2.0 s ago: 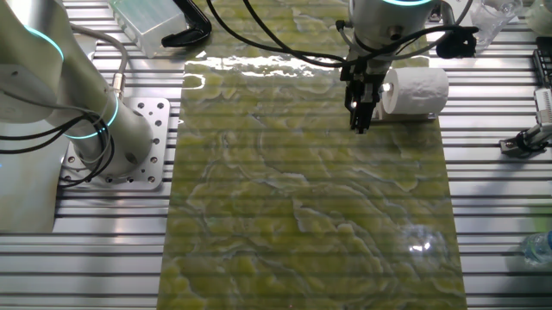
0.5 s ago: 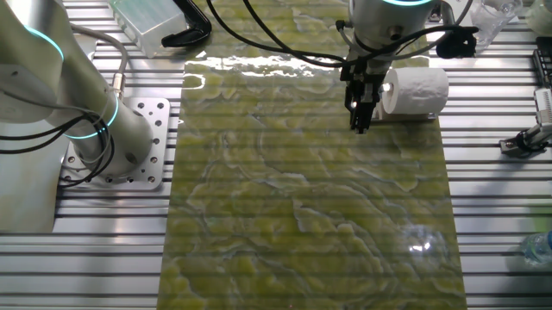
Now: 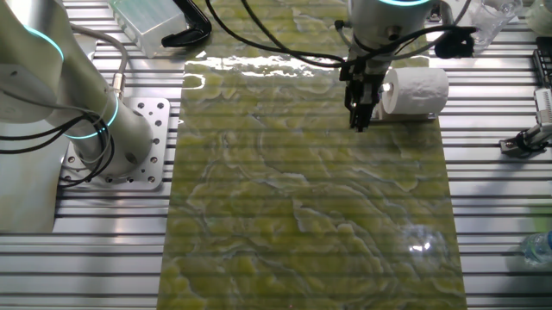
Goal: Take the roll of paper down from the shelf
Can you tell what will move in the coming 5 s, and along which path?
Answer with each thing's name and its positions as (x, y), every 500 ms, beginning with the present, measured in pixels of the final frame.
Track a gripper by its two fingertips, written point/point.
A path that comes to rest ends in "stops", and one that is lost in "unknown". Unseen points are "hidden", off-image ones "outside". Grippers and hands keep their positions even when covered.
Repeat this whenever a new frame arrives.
gripper: (351, 84)/(354, 128) (350, 97)/(351, 119) (351, 108)/(351, 109) (352, 108)/(352, 108) (359, 105)/(359, 105) (362, 105)/(362, 105) (362, 104)/(362, 104) (362, 103)/(362, 103) (364, 98)/(364, 98) stops

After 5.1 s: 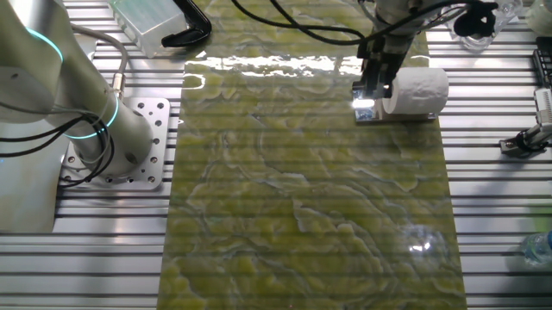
gripper: (367, 96)/(367, 96) (368, 97)/(368, 97) (372, 96)/(372, 96) (389, 93)/(389, 93) (398, 89)/(398, 89) (411, 79)/(411, 79) (416, 72)/(418, 79) (419, 70)/(423, 88) (417, 57)/(425, 94) (417, 54)/(426, 95) (417, 61)/(423, 94)

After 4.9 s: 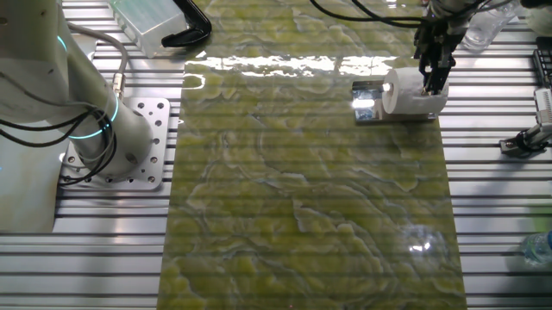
gripper: (417, 60)/(424, 94) (417, 61)/(425, 93) (415, 61)/(424, 93) (418, 59)/(428, 98) (422, 62)/(433, 100) (422, 64)/(433, 102) (422, 66)/(434, 103) (418, 67)/(431, 104) (413, 70)/(425, 107) stops

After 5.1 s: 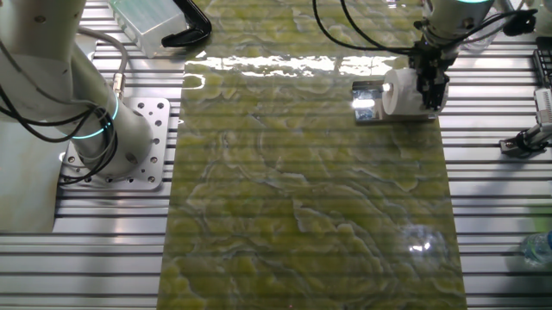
white paper roll: (415, 92) (414, 92) (414, 92) (411, 91) (408, 90) (404, 89) (400, 88) (395, 90) (390, 90) (385, 90) (379, 89)
gripper: (411, 73)/(422, 110) (412, 78)/(420, 108) (412, 79)/(418, 104) (409, 80)/(415, 106) (405, 79)/(411, 104) (400, 78)/(406, 104) (398, 76)/(404, 101) (392, 77)/(398, 103) (388, 77)/(394, 103) (380, 77)/(386, 103) (373, 76)/(379, 102)

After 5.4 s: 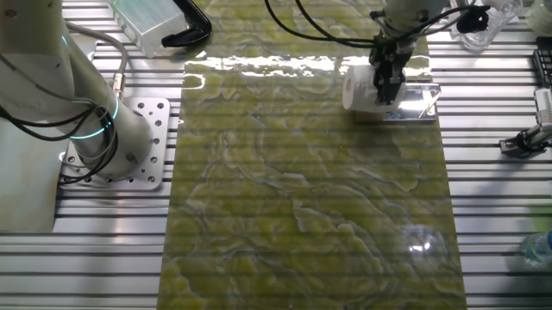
white paper roll: (374, 89) (374, 89) (375, 89) (374, 88) (368, 86) (362, 87) (355, 89) (352, 90) (351, 90) (348, 91) (347, 92)
gripper: (373, 76)/(379, 102) (373, 76)/(378, 102) (374, 77)/(379, 103) (373, 75)/(378, 101) (365, 75)/(370, 102) (360, 74)/(365, 101) (353, 77)/(357, 104) (352, 77)/(356, 104) (350, 77)/(354, 104) stops

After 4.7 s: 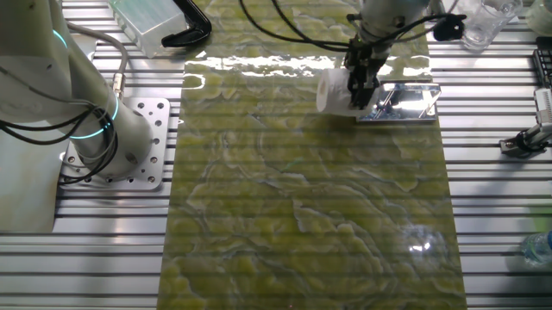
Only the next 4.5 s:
gripper: (347, 80)/(352, 106) (347, 80)/(353, 106) (346, 76)/(353, 108) (346, 71)/(355, 110) (348, 65)/(358, 104) (350, 64)/(358, 102) (363, 77)/(370, 108) (375, 94)/(378, 103) (379, 99)/(379, 99) (378, 99)/(378, 99)

